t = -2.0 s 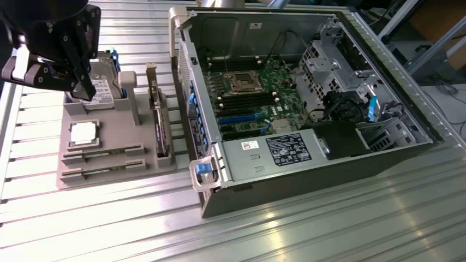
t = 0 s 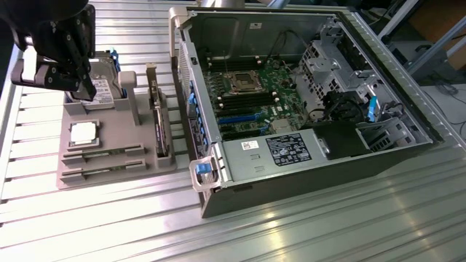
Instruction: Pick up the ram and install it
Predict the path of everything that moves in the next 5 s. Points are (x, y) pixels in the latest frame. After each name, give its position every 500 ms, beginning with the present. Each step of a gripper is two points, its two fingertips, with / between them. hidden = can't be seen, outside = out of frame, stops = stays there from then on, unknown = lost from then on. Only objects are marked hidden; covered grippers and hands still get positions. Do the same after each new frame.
gripper: (86, 91)/(86, 91) (86, 91)/(86, 91) (86, 91)/(86, 91) (88, 85)/(84, 97) (88, 85)/(84, 97) (89, 86)/(85, 98) (89, 87)/(86, 100) (90, 89)/(87, 102) (91, 91)/(87, 103) stops

